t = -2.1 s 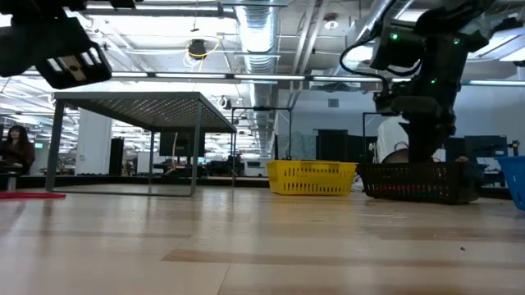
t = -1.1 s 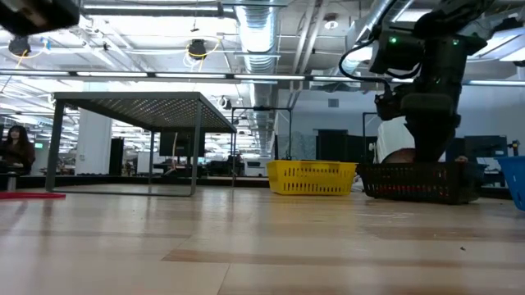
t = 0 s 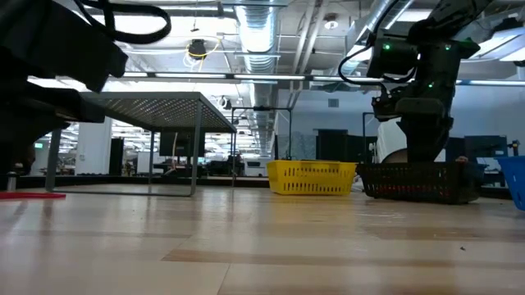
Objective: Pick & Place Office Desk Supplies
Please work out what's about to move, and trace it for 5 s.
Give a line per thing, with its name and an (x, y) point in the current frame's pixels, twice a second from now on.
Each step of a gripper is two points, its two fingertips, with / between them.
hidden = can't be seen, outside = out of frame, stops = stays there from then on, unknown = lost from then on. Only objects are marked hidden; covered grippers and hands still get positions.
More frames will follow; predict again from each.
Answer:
teal cord loop: hidden hidden hidden (94, 75) (242, 66) (256, 26) (251, 9) (251, 7) (253, 7) (256, 4) (294, 15)
robot's left gripper: outside outside outside (149, 70)/(149, 70) (259, 51)/(259, 51) (252, 9)/(252, 9) outside outside outside outside outside
robot's right gripper: (410, 175)/(416, 178) (406, 173)/(412, 176) (383, 104)/(385, 120) (370, 17)/(364, 51) outside/(319, 28) (301, 2)/(300, 22) outside/(285, 10) outside/(254, 10) outside/(234, 13) outside outside

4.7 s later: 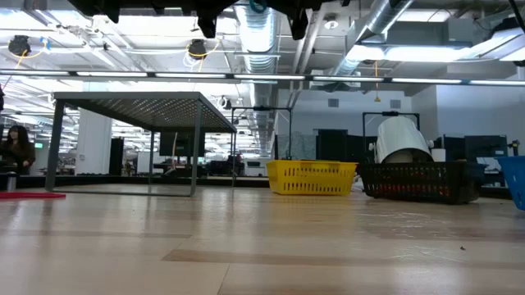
teal cord loop: (258, 3) (317, 22) (379, 54) (415, 110) (422, 135) (423, 146) (423, 153) (423, 159) (422, 169) (421, 178) (421, 178)
robot's left gripper: outside outside outside (116, 75)/(95, 50) (42, 102)/(14, 86) outside outside outside outside outside outside
robot's right gripper: outside outside (377, 70)/(377, 70) (414, 129)/(414, 129) (417, 155)/(417, 155) (420, 154)/(420, 154) (420, 156)/(421, 157) (419, 155)/(422, 158) (416, 154)/(421, 159) (411, 152)/(416, 158) (403, 149)/(409, 156)

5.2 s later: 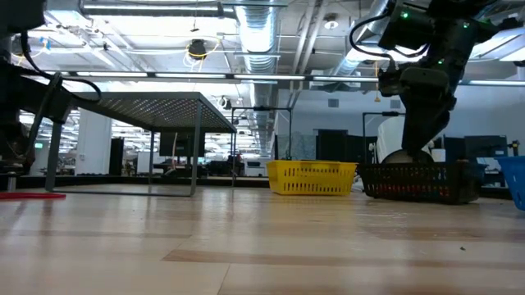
red cord loop: (28, 196) (29, 195) (21, 180) (70, 116) (174, 50) (245, 27) (252, 11) (250, 13) (245, 14) (263, 5) hidden
robot's left gripper: outside outside outside (70, 98)/(70, 98) (208, 2)/(208, 2) outside outside outside outside outside outside
robot's right gripper: (403, 149)/(409, 155) (400, 147)/(406, 154) (391, 138)/(397, 150) (361, 72)/(356, 103) outside/(317, 20) outside/(306, 14) outside/(262, 10) outside/(249, 10) outside outside outside

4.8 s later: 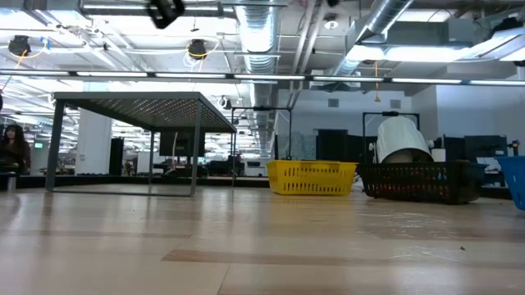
red cord loop: hidden (367, 29) (401, 93) (419, 136) (417, 147) (418, 153) (417, 158) (411, 168) (403, 154) (399, 153) (400, 168)
robot's right gripper: outside (367, 29)/(367, 29) (404, 77)/(404, 77) (422, 134)/(422, 134) (416, 146)/(416, 146) (416, 146)/(416, 147) (417, 147)/(419, 153) (409, 176)/(412, 176) (395, 145)/(400, 150) (390, 108)/(395, 120) (392, 103)/(396, 116)

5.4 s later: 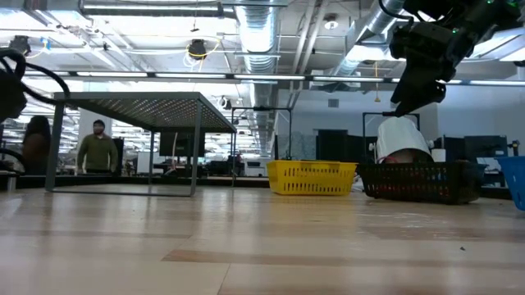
robot's left gripper: outside outside outside outside outside outside outside outside outside (107, 75)/(107, 75) (244, 15)/(244, 15)
robot's right gripper: (391, 103)/(395, 116) (392, 101)/(395, 115) (392, 101)/(395, 115) (391, 100)/(394, 114) (387, 93)/(389, 110) (388, 94)/(389, 110) (388, 93)/(390, 110) (388, 92)/(390, 109) (388, 92)/(390, 109) (362, 45)/(360, 72) (321, 10)/(315, 43)

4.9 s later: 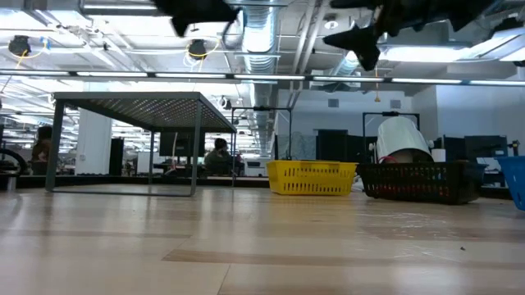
teal cord loop: (234, 26) (252, 33) (252, 21) (252, 11) (253, 3) (252, 5) (250, 6) hidden (293, 7) (361, 62) (413, 103)
robot's left gripper: (233, 17)/(233, 17) (259, 24)/(259, 24) (260, 17)/(260, 17) (262, 8)/(262, 7) outside outside outside outside outside outside (208, 5)/outside
robot's right gripper: (329, 7)/(323, 41) (282, 12)/(283, 39) (257, 17)/(261, 45) (254, 10)/(257, 39) outside/(254, 28) (252, 12)/(252, 12) (252, 8)/(252, 8) outside outside (373, 70)/(373, 70) (421, 127)/(421, 127)

